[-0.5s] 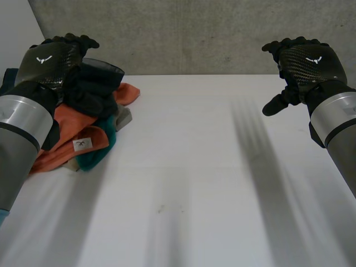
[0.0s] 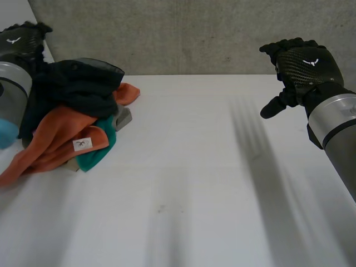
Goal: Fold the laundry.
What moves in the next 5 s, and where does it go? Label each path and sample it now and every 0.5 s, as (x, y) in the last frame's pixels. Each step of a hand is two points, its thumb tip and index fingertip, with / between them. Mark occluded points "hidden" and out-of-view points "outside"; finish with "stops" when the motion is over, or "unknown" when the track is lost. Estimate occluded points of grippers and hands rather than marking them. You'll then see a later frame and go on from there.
dark navy shorts: (67, 93) (138, 125) (209, 157) (238, 170) (238, 170) (238, 170) (240, 171) (245, 176) (250, 180) (246, 192) (244, 189)
orange towel: (62, 129) (62, 129) (62, 129) (62, 129) (53, 126) (38, 122) stops
teal cloth: (81, 125) (81, 125) (81, 125) (81, 125) (73, 115) (60, 102) stops
grey cloth: (119, 117) (119, 117) (119, 117) (119, 117) (104, 107) (89, 98) (101, 107) stops
tan garment: (75, 139) (75, 139) (75, 139) (75, 139) (79, 134) (86, 127) stops
left robot hand: (55, 86)/(51, 29) (118, 101)/(129, 50) (182, 117)/(207, 71) (136, 101)/(149, 49) (93, 118)/(95, 92) (73, 106)/(74, 77) (94, 106)/(99, 69) (126, 127)/(131, 98) (157, 147)/(162, 127) (156, 160)/(163, 142) (151, 145)/(158, 128)
right robot hand: (263, 115)/(261, 50) (271, 112)/(270, 47) (280, 109)/(279, 44) (278, 120)/(274, 60) (273, 136)/(267, 82) (275, 141)/(264, 88) (280, 144)/(264, 95) (275, 151)/(262, 115) (270, 159)/(260, 135) (266, 153)/(245, 110) (259, 148)/(244, 127)

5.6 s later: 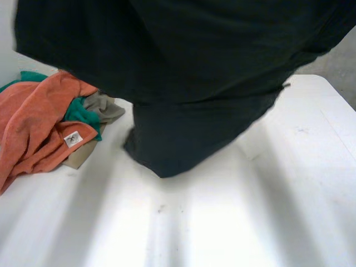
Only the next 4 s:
dark navy shorts: (181, 67) (189, 116) (196, 156) (195, 160) (195, 160) (200, 165) (211, 175) (209, 147) (209, 150)
left robot hand: outside outside (146, 86)/(156, 34) (131, 164)/(143, 116) (136, 236)/(149, 202) (132, 225)/(147, 192) (141, 177)/(154, 154) (150, 109)/(155, 86) (147, 116)/(157, 73)
right robot hand: outside outside (262, 106)/(258, 56) (277, 173)/(256, 135) (279, 194)/(261, 172) (294, 190)/(277, 168) (302, 174)/(287, 156) (268, 132)/(258, 111) (276, 181)/(262, 141)

